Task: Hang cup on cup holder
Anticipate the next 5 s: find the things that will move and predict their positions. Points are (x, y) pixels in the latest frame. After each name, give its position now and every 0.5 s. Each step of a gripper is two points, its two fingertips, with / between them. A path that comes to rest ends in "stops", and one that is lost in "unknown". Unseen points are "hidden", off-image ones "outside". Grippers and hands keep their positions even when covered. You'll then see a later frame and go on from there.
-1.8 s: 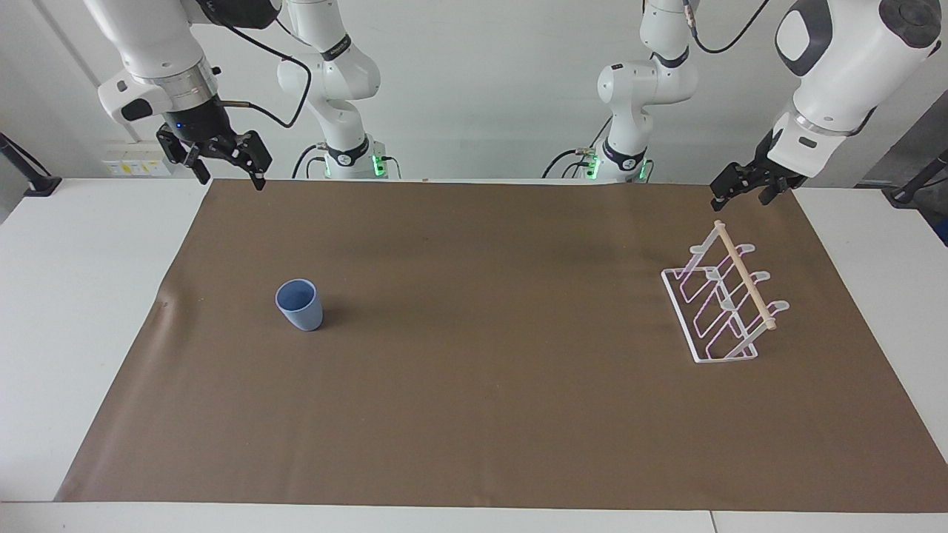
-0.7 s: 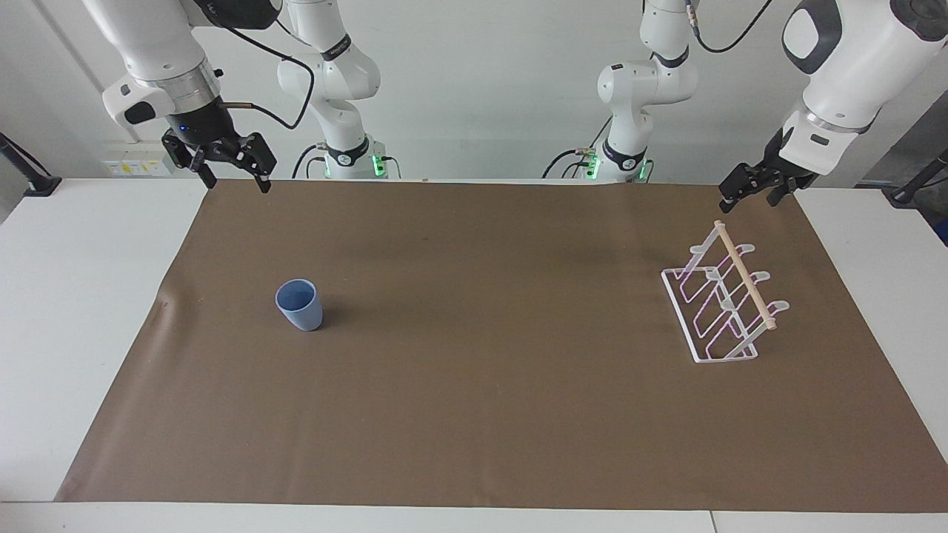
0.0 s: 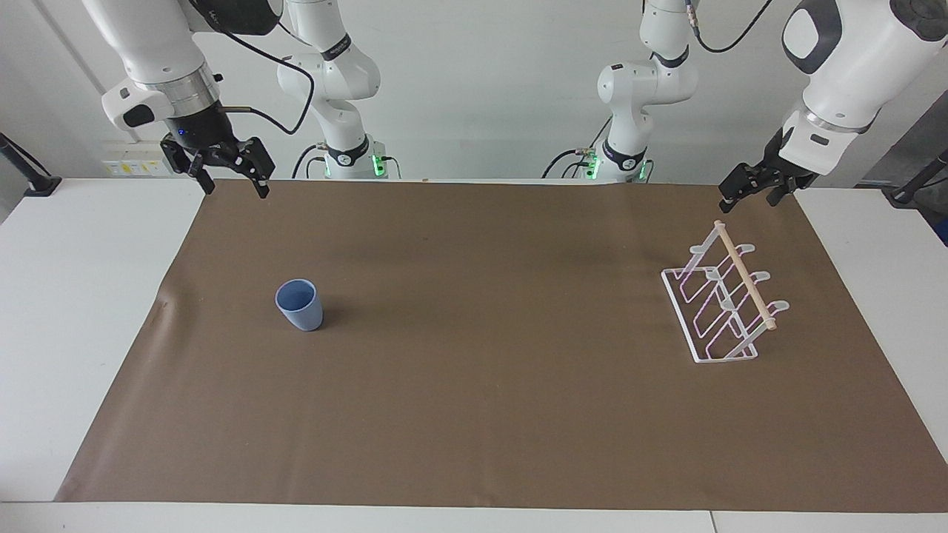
blue plastic cup: (299, 303) (299, 303) (299, 303) (298, 303) (297, 298) (329, 276) (393, 243) (446, 215) (470, 209) (501, 207) (535, 211)
robot's left gripper: (726, 208)/(770, 201) (726, 208)/(770, 201) (726, 208)/(770, 201) (726, 208)/(770, 201) (726, 208)/(770, 201) (726, 208)/(770, 201) (726, 209)/(770, 202) (702, 236)/(719, 223) (640, 235)/(639, 212) (644, 241)/(621, 212) (616, 241)/(584, 211)
robot's right gripper: (216, 221)/(268, 221) (226, 282)/(274, 277) (247, 303)/(291, 297) (266, 304)/(285, 301) (278, 299)/(280, 298) (301, 282)/(304, 281) (371, 251)/(373, 249) (424, 227)/(425, 225) (477, 216)/(477, 215) (514, 216)/(514, 215) (512, 222)/(513, 221)

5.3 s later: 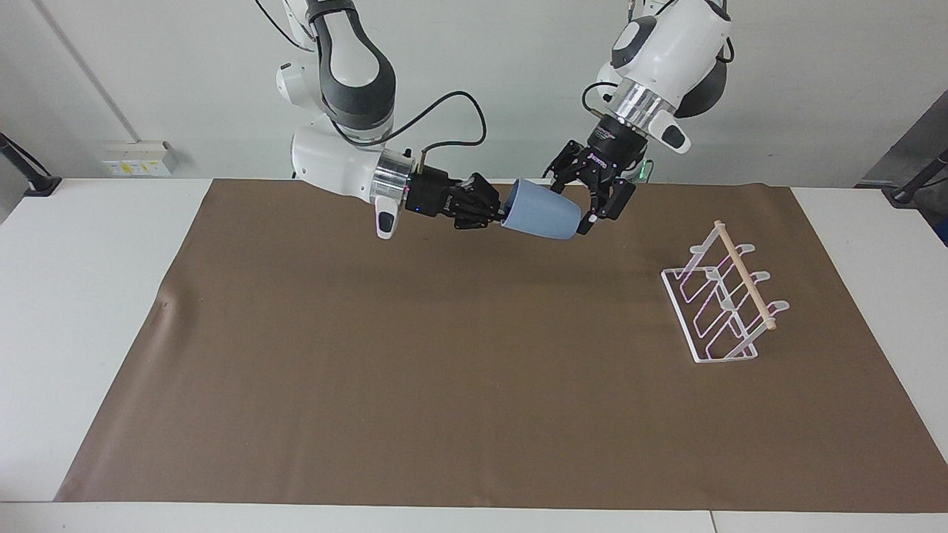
robot's left gripper: (579, 232)/(550, 203) (581, 234)/(551, 204) (615, 228)/(587, 194) (601, 234)/(575, 200) (579, 236)/(554, 204) (564, 246)/(540, 214) (561, 254)/(539, 223) (559, 251)/(538, 221) stops
robot's right gripper: (520, 220)/(521, 218) (521, 222)/(522, 220) (521, 223)/(522, 221) (518, 226)/(520, 224) (517, 227)/(518, 225) (517, 227)/(518, 225) (517, 226)/(518, 224) (516, 226)/(517, 224) (513, 227)/(515, 226) (512, 231)/(519, 219) (499, 238)/(517, 207)

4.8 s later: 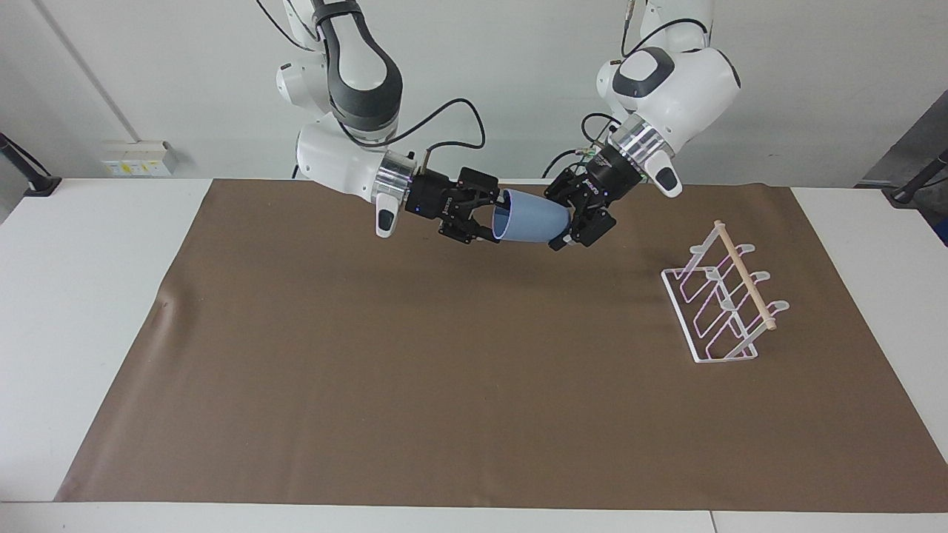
blue plastic cup: (530, 218) (541, 223) (664, 259) (709, 269) (744, 279) (745, 302) (751, 306) (751, 311) (747, 316) (727, 316) (719, 314)
robot's left gripper: (551, 249)/(537, 227) (578, 260)/(564, 239) (688, 283)/(686, 265) (735, 289)/(744, 270) (770, 300)/(784, 281) (767, 329)/(785, 311) (773, 329)/(792, 311) (766, 335)/(785, 318) (766, 335)/(784, 319) (765, 335)/(789, 314) (769, 333)/(796, 308)
robot's right gripper: (502, 237)/(519, 209) (490, 243)/(511, 212) (438, 268)/(467, 240) (345, 292)/(384, 272) (274, 283)/(322, 278) (217, 231)/(268, 234) (200, 179)/(253, 184) (202, 182)/(256, 185) (203, 182)/(257, 185) (208, 185)/(261, 188) (216, 186)/(269, 188)

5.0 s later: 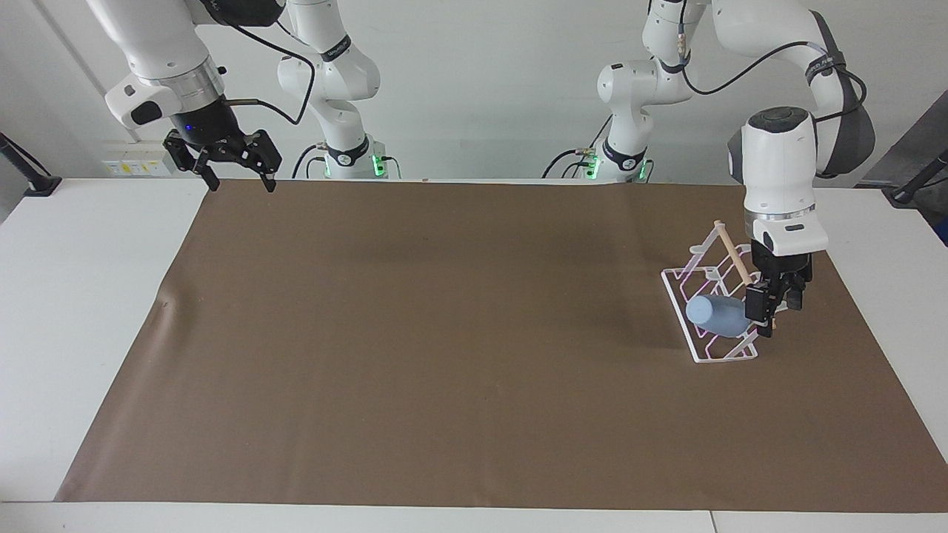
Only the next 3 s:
robot's left gripper: (769, 333)/(797, 307) (781, 306)/(810, 278) (783, 272)/(822, 249) (762, 237)/(803, 219) (741, 229)/(782, 214) (735, 224)/(781, 216) (730, 222)/(779, 221)

